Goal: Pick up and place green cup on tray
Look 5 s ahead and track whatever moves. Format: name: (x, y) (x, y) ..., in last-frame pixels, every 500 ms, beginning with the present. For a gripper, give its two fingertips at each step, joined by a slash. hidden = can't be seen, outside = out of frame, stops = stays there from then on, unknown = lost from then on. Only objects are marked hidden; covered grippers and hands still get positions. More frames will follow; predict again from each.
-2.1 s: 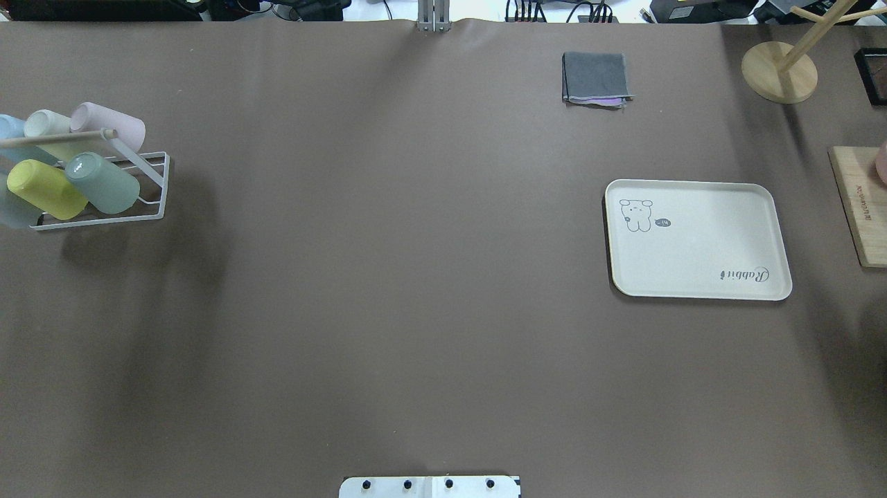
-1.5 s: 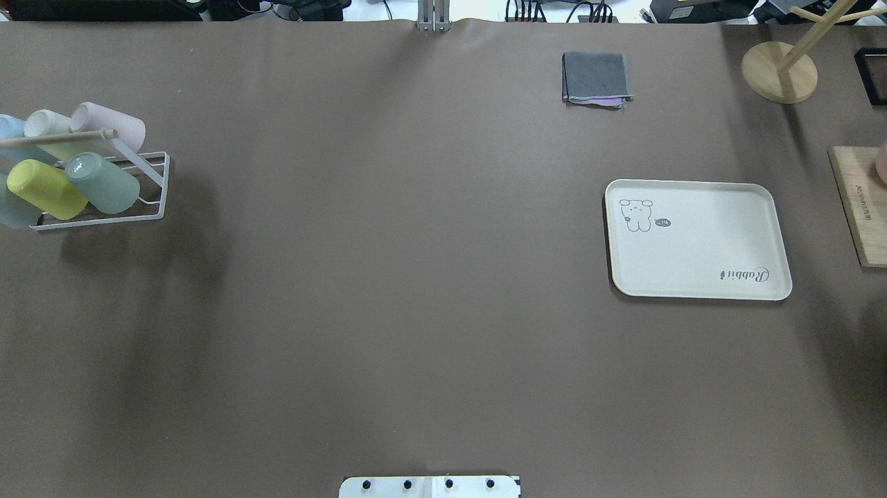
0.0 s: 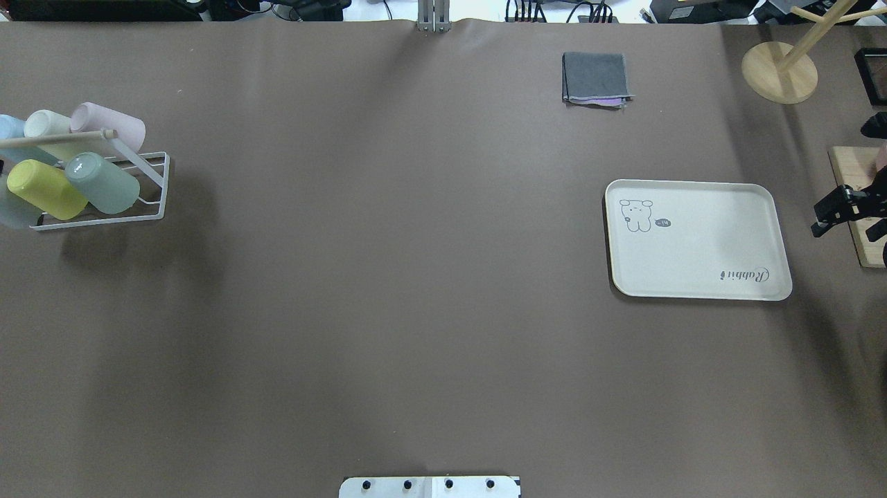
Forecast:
white rectangular tray: (697, 239) (697, 239) (697, 239) (697, 239) (697, 239) (697, 239) (697, 239) (697, 238) (696, 237) (692, 236) (685, 223)
robot's left gripper: outside/(8, 175) (75, 199)/(127, 234) (136, 213)/(156, 271) (127, 200)/(107, 253) (132, 197)/(86, 234) (136, 206)/(86, 236) (133, 208)/(79, 234) (135, 205)/(79, 228) (125, 198)/(70, 221) (125, 186)/(70, 210) (126, 175)/(72, 199)
robot's right gripper: (815, 234)/(866, 237) (799, 237)/(847, 241) (779, 239)/(822, 241) (769, 245)/(806, 245) (765, 245)/(796, 246) (771, 246)/(790, 247) (775, 248)/(789, 248) (780, 250)/(788, 250) (779, 246)/(782, 246) (775, 240)/(778, 240) (776, 224)/(779, 225)

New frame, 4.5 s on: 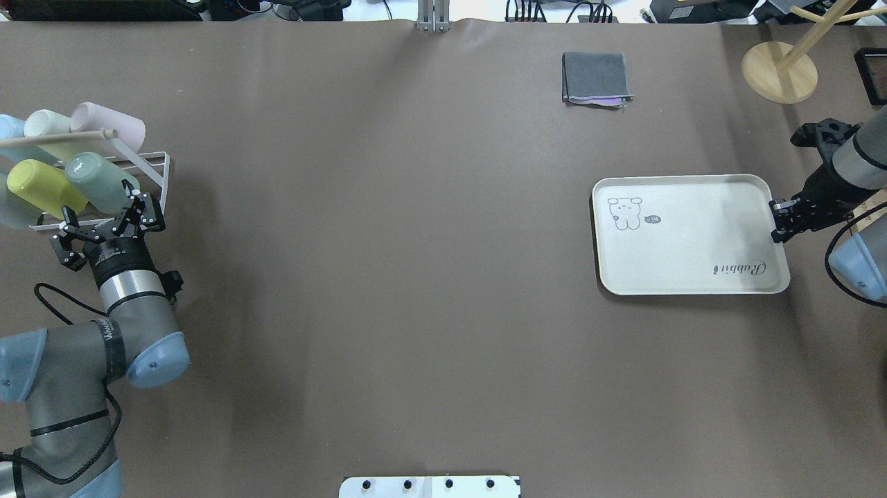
green cup: (103, 183) (101, 182) (97, 181) (97, 181) (96, 179) (87, 165) (47, 145) (21, 130) (69, 137) (178, 179) (271, 206)
white rectangular tray: (690, 235) (684, 222) (670, 209) (595, 208) (530, 223) (434, 259) (395, 279) stops
robot's left gripper: (126, 185)/(71, 208) (126, 175)/(72, 199) (124, 173)/(70, 197) (123, 170)/(71, 194) (125, 168)/(77, 190) (114, 158)/(76, 176) (74, 130)/(32, 149) (36, 103)/outside (83, 113)/(76, 145) (181, 156)/(197, 195) (282, 190)/(302, 230)
robot's right gripper: (775, 239)/(778, 239) (776, 223)/(779, 224) (768, 211)/(771, 211) (699, 211)/(702, 211) (596, 236)/(598, 237) (522, 258)/(524, 258) (483, 281)/(486, 281) (480, 283)/(483, 283) (475, 271)/(496, 275) (513, 237)/(562, 249) (649, 201)/(695, 206)

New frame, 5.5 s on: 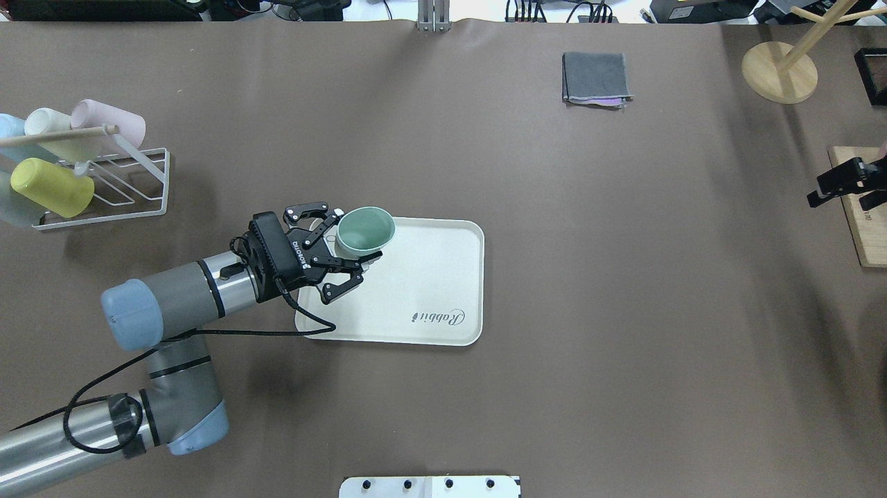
green cup: (363, 234) (386, 242) (399, 253) (407, 256) (410, 254) (407, 255) (401, 259) (396, 264) stops
robot's left gripper: (362, 216)/(379, 252) (396, 231)/(412, 264) (402, 245)/(417, 277) (407, 245)/(423, 276) (410, 244)/(425, 274) (398, 237)/(419, 280) (386, 236)/(407, 281) (386, 198)/(412, 245) (357, 121)/(393, 166) (198, 43)/(249, 78) outside/(39, 56)
robot's right gripper: (804, 203)/(852, 205) (869, 206)/outside outside outside outside stops

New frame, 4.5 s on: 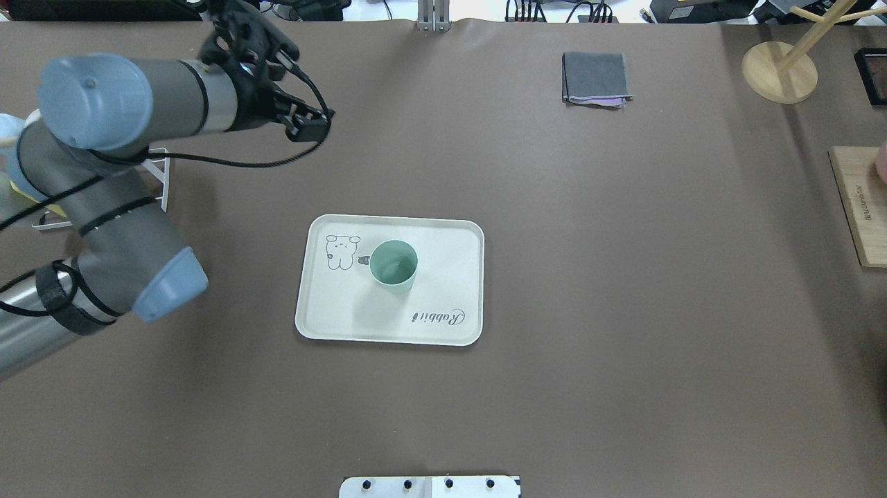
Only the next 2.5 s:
robot's left gripper: (181, 37)/(233, 72) outside/(27, 59) outside outside outside outside

